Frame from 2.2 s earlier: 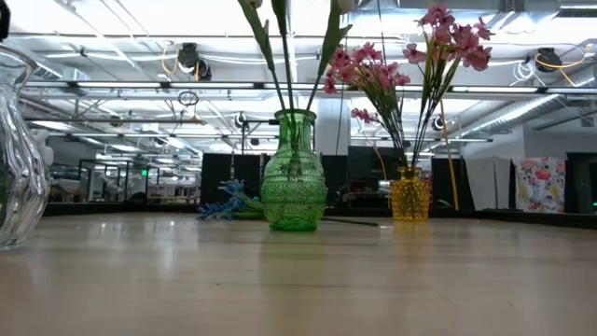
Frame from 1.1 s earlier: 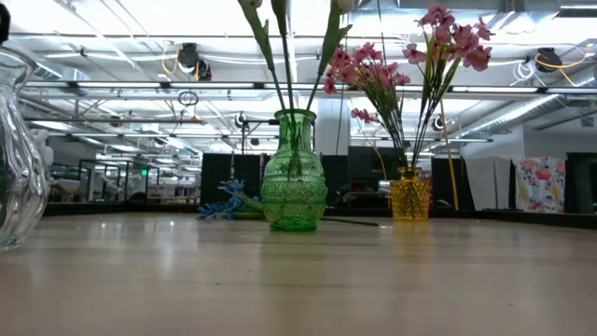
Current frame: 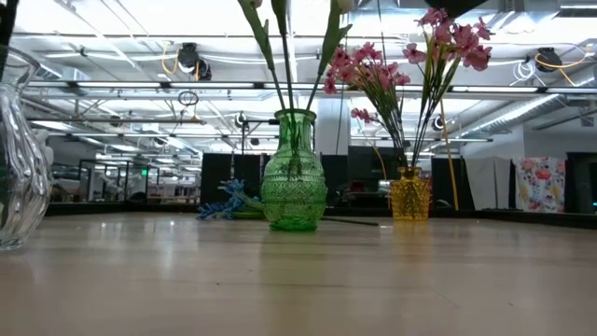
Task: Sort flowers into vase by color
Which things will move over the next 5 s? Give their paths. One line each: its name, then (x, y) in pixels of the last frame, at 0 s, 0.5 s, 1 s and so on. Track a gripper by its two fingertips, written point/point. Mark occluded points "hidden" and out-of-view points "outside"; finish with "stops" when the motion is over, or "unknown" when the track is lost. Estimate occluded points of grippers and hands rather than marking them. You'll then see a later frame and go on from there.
flower bunch with dark green stems: (6, 37) (12, 58) (11, 64) stops
robot's right gripper: outside outside outside outside outside outside/(412, 12) (470, 150)/(452, 142) (390, 173)/(397, 172) (359, 194)/(367, 188) (353, 215)/(361, 206) (347, 217)/(353, 213)

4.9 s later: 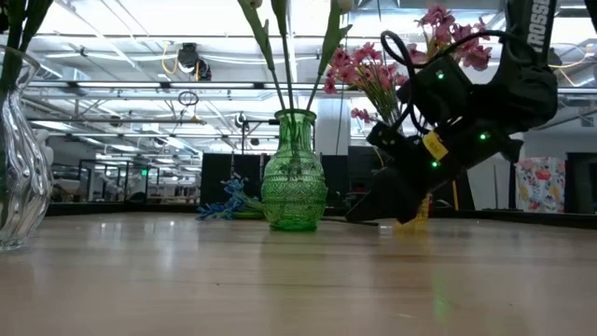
blue flower bunch: (259, 205) (259, 205) (253, 205) (258, 205) (265, 176) (279, 120) (297, 60) hidden hidden hidden hidden
pink flower bunch: (442, 77) (442, 77) (442, 77) (442, 77) (442, 77) (443, 76) (445, 76) (448, 77) (452, 78) stops
robot's right gripper: (347, 216)/(353, 211) (348, 234)/(352, 232) (351, 234)/(351, 234) (350, 221)/(351, 221) (349, 182)/(349, 182) (361, 127)/(361, 127) (378, 76)/(378, 76) (387, 25)/(387, 25) outside outside outside

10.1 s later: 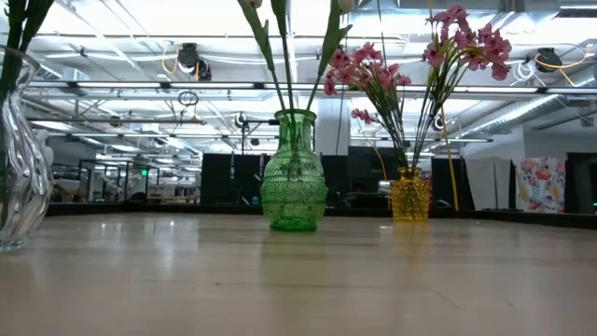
blue flower bunch: hidden hidden (31, 12) (25, 19) (20, 20) (24, 25) (25, 33) (18, 36) (17, 38) (21, 43) (25, 47)

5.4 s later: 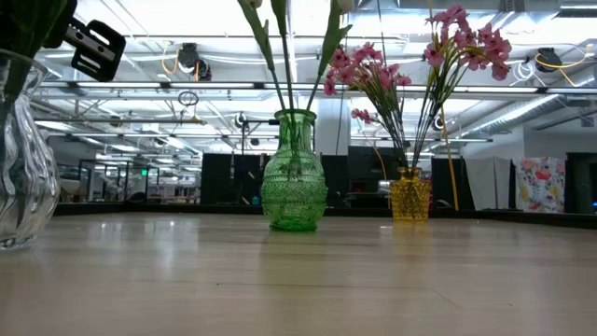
robot's left gripper: outside outside outside outside outside outside outside (142, 11)/(142, 11) (153, 53)/(153, 53) (154, 59)/(154, 59) (140, 69)/(140, 69)

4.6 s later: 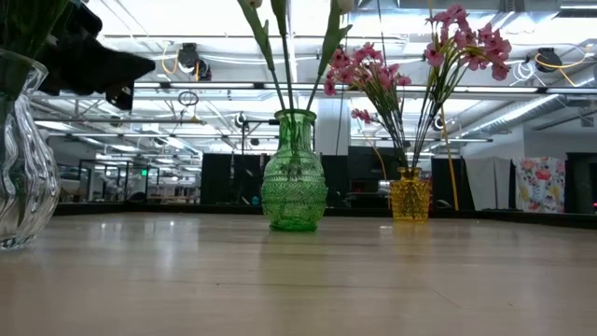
robot's left gripper: (153, 64)/(153, 64) (138, 70)/(138, 70) (135, 69)/(135, 69) (136, 71)/(136, 71) (136, 72)/(136, 71) (136, 72)/(136, 71) (136, 72)/(136, 71) (137, 72)/(136, 72) (144, 78)/(144, 78) (145, 83)/(145, 83) (139, 79)/(139, 79)
robot's right gripper: outside outside outside (554, 7)/(554, 7) (549, 34)/(549, 34) (515, 51)/(515, 51) (498, 61)/(498, 61) (496, 59)/(496, 59) (477, 87)/(477, 87) stops

